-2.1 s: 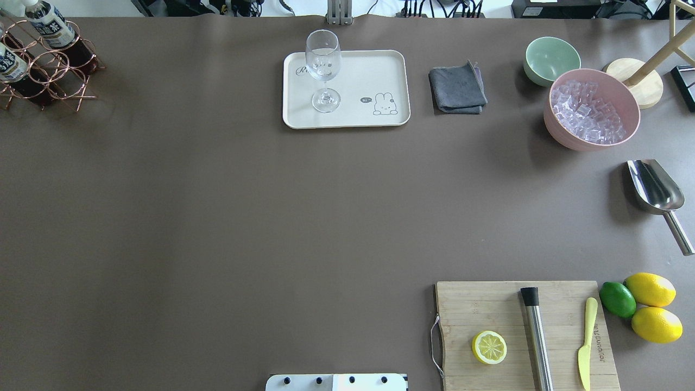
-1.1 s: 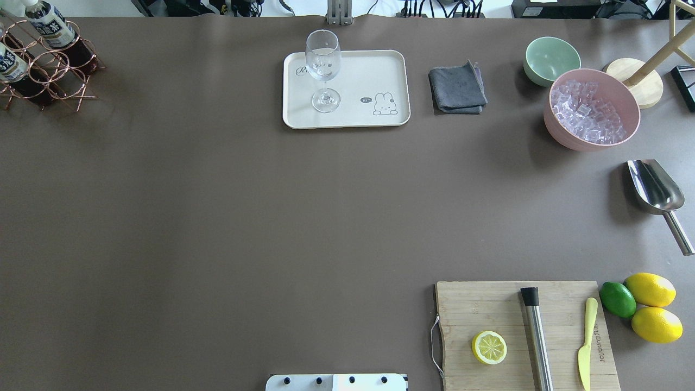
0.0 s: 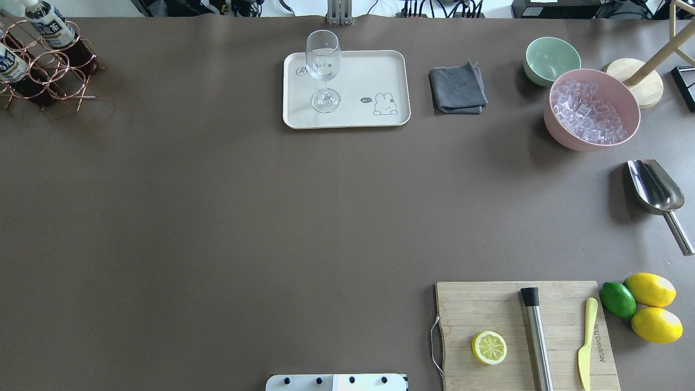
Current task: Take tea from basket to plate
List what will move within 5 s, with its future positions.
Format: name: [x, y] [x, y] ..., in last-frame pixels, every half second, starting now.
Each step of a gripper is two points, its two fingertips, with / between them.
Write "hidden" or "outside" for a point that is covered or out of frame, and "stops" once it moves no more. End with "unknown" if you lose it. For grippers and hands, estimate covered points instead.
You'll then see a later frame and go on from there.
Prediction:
robot's right gripper: outside outside [677, 119]/outside [640, 116]/[665, 94] [600, 120]/[622, 95] [564, 106]/[584, 76] [550, 92]/[567, 57] [546, 93]/[560, 55] [539, 95]/[550, 53] [524, 98]/[532, 55] [502, 106]/[508, 62]

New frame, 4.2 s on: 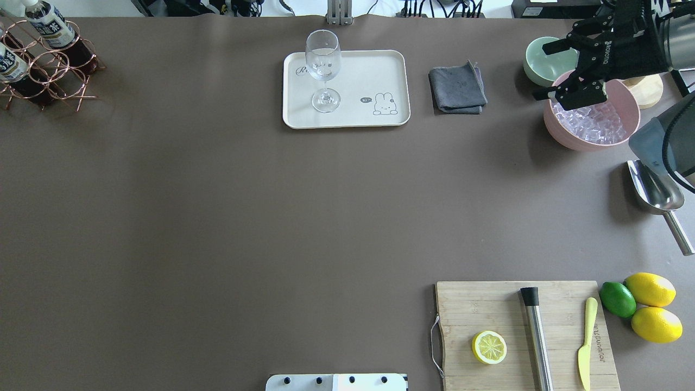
copper wire basket: [33, 61] [28, 59] [23, 58] [20, 54] [68, 93] [117, 125] [176, 140] [263, 172] [318, 211] [338, 217] [349, 213]
tea bottle with white cap: [60, 35] [55, 33] [50, 31] [47, 25] [104, 59] [160, 87] [218, 100] [302, 130] [356, 175] [378, 185] [392, 186]
tea bottle with white cap: [17, 72] [12, 71] [7, 70] [5, 67] [55, 102] [107, 132] [175, 148] [264, 182] [320, 225] [340, 230] [351, 225]
tea bottle with white cap: hidden hidden hidden hidden hidden [61, 95] [116, 113] [210, 149] [265, 192] [288, 197] [303, 191]
robot's left gripper: outside outside outside outside outside [24, 38]/[25, 23] [118, 65]/[118, 51] [234, 120]/[233, 106] [305, 158]/[303, 145] [335, 164]/[333, 150] [346, 178]/[344, 165]
robot's right gripper: [533, 94]/[543, 52] [514, 102]/[521, 58] [493, 109]/[499, 65] [488, 117]/[493, 73] [485, 121]/[490, 77] [484, 122]/[488, 78] [484, 122]/[489, 78] [485, 124]/[490, 80] [492, 129]/[496, 85] stops

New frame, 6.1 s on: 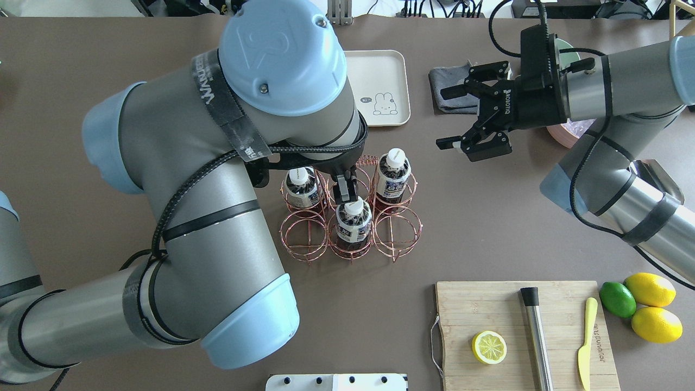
tea bottle with white cap: [392, 178] [392, 178] [392, 178] [392, 178] [392, 178] [393, 178] [394, 179] [396, 175] [404, 159] [419, 124] [417, 90]
robot's right gripper: [441, 140]/[445, 95] [399, 172]/[402, 127] [391, 183]/[395, 138] [390, 181]/[395, 137] [390, 173]/[397, 132] [388, 173]/[395, 136] [388, 164]/[391, 149] [389, 162]/[392, 147] [397, 141]/[400, 125] [421, 92]/[424, 75] [425, 59]/[429, 43]

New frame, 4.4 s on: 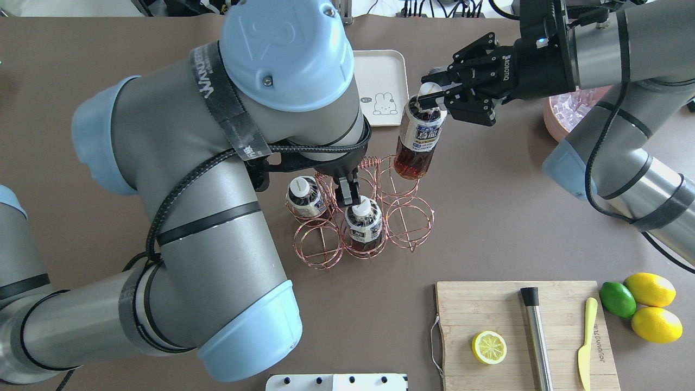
copper wire basket: [361, 214] [361, 215] [361, 215] [351, 212] [294, 189] [237, 166] [107, 122] [52, 84] [40, 71] [35, 63] [36, 57]
tea bottle with white cap: [420, 133] [417, 99] [412, 68] [394, 50] [394, 57] [393, 64] [389, 63] [384, 66] [382, 70] stops
tea bottle with white cap: [364, 226] [363, 227] [362, 227] [352, 225] [293, 203] [233, 181] [100, 133] [37, 90] [22, 75] [17, 66] [21, 59]
tea bottle with white cap: [308, 201] [310, 201] [310, 201] [299, 199] [243, 172] [187, 146] [57, 95] [8, 63] hidden hidden [4, 27]
robot's left gripper: [350, 183]/[348, 170] [348, 184]/[346, 170] [345, 183]/[343, 169] [336, 181]/[334, 167] [289, 160]/[288, 146] [191, 119]/[192, 106] [26, 62]/[30, 49] outside outside outside outside
robot's right gripper: [418, 103]/[421, 86] [425, 68]/[429, 52] [411, 26]/[416, 11] [383, 20]/[391, 5] [386, 33]/[393, 20] [388, 36]/[396, 25] [385, 33]/[394, 23] [382, 37]/[391, 27] [380, 42]/[389, 32] [378, 46]/[387, 36] [373, 53]/[393, 30]

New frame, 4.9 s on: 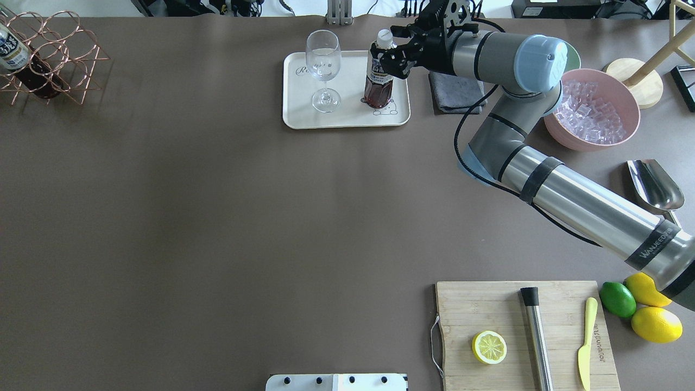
copper wire basket: [35, 56] [39, 58] [44, 60] [52, 63] stops
tea bottle with white cap: [20, 59] [25, 59] [31, 60] [33, 66] stops
tea bottle with white cap: [3, 27] [9, 28] [15, 29] [22, 30] stops
robot's right gripper: [374, 50]/[390, 32] [372, 57]/[397, 28] [407, 70]/[427, 41] [482, 84]/[500, 58] [571, 107]/[587, 86] [644, 167]/[665, 153] outside outside outside outside outside

